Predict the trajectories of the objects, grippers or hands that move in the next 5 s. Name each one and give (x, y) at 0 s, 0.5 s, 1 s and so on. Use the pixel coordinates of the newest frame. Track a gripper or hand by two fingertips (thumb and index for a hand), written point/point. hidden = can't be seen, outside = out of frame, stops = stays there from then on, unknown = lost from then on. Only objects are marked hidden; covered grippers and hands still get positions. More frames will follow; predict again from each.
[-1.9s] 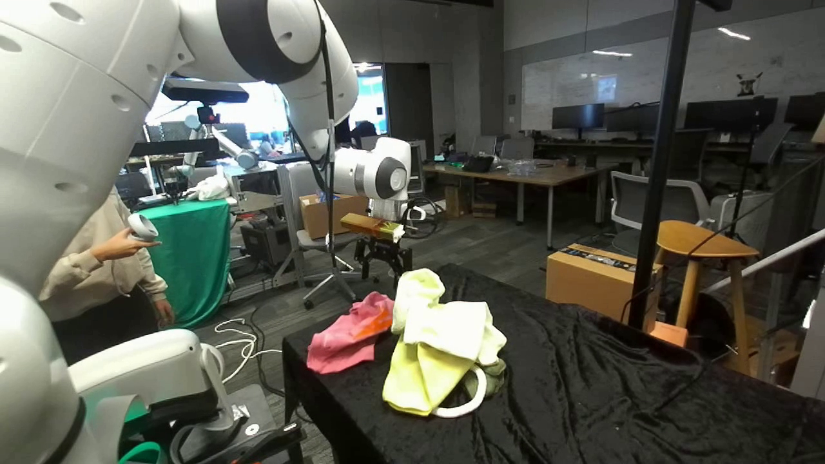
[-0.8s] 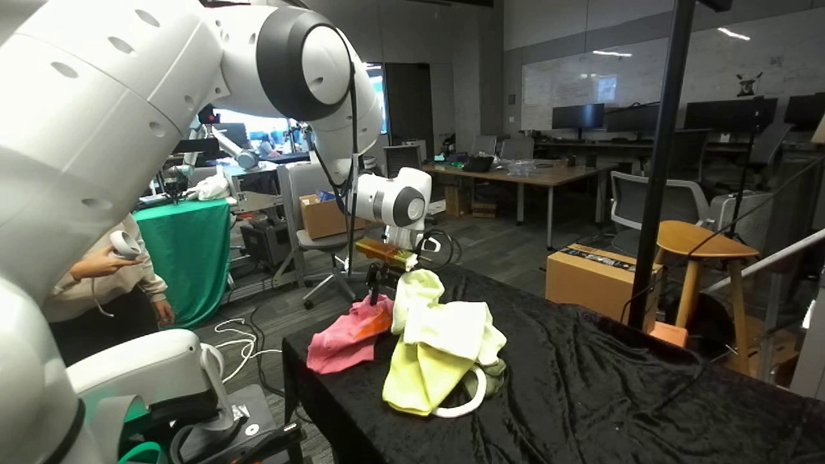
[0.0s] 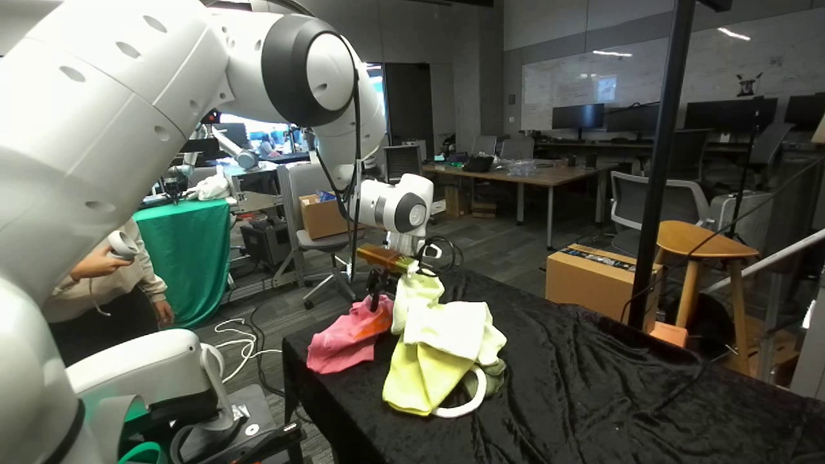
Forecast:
pink and orange cloth: (353, 333) (353, 335) (362, 330) (374, 324) stops
white VR controller: (119, 249) (120, 244) (106, 220) (77, 202) (83, 213) (104, 233) (100, 242) (94, 247) (93, 259) (88, 258) (81, 255)
hand on the left: (111, 247)/(133, 263) (112, 240)/(135, 253) (103, 218)/(125, 225) (80, 202)/(103, 207) (76, 213)/(108, 222) (95, 235)/(127, 245) (89, 244)/(124, 257) (82, 249)/(115, 264) (81, 260)/(112, 273) (79, 261)/(106, 270) (76, 258)/(97, 266)
gripper: (404, 324)/(375, 311) (396, 324)/(382, 318) (398, 306)/(396, 305) (413, 270)/(410, 269) (418, 266)/(417, 265) (403, 286)/(400, 284) (391, 315)/(372, 303) (392, 326)/(365, 308) (391, 338)/(364, 318) (389, 347)/(363, 326) (386, 351)/(360, 330)

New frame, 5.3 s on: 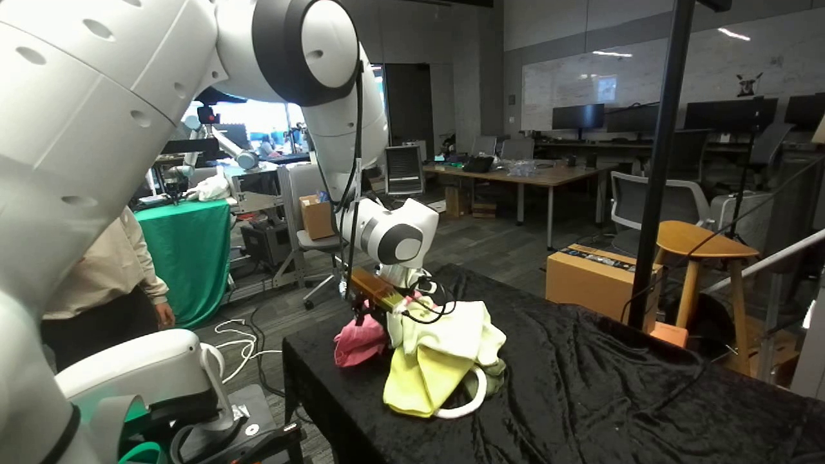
pink and orange cloth: (376, 330) (376, 330) (378, 330) (385, 325) (399, 314) (418, 300) (431, 292) (436, 287) (437, 311) (434, 345) (430, 357)
yellow cloth: (437, 352) (438, 352) (438, 352) (438, 352) (438, 352) (439, 351) (441, 350) (442, 352) (447, 362) (452, 370) (454, 372)
hand on the left: outside outside outside outside outside outside outside outside outside (40, 188)/(61, 196) (59, 186)/(80, 192)
gripper: (384, 353)/(358, 332) (379, 355)/(355, 335) (368, 351)/(359, 343) (364, 340)/(363, 339) (386, 313)/(384, 311) (412, 294)/(411, 292) (428, 276)/(427, 274) (426, 272)/(425, 270) (437, 315)/(436, 314) (425, 401)/(425, 399) (413, 395)/(408, 388)

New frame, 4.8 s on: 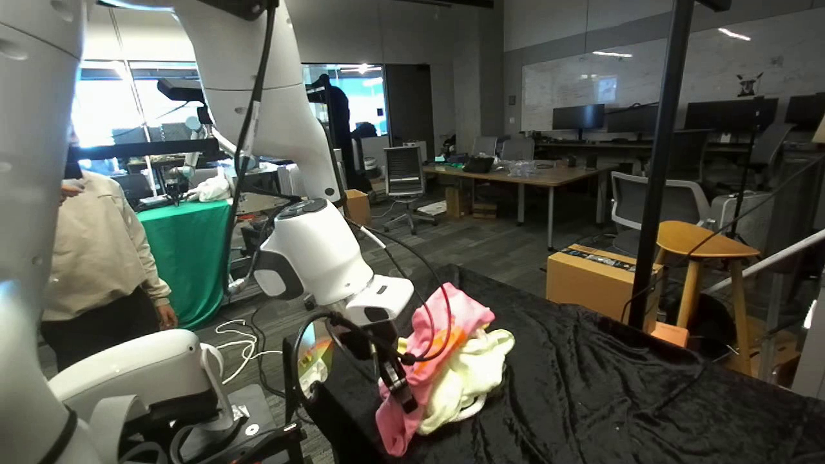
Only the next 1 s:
gripper: (412, 406)/(411, 404) (416, 363)/(403, 352) (410, 296)/(388, 284)

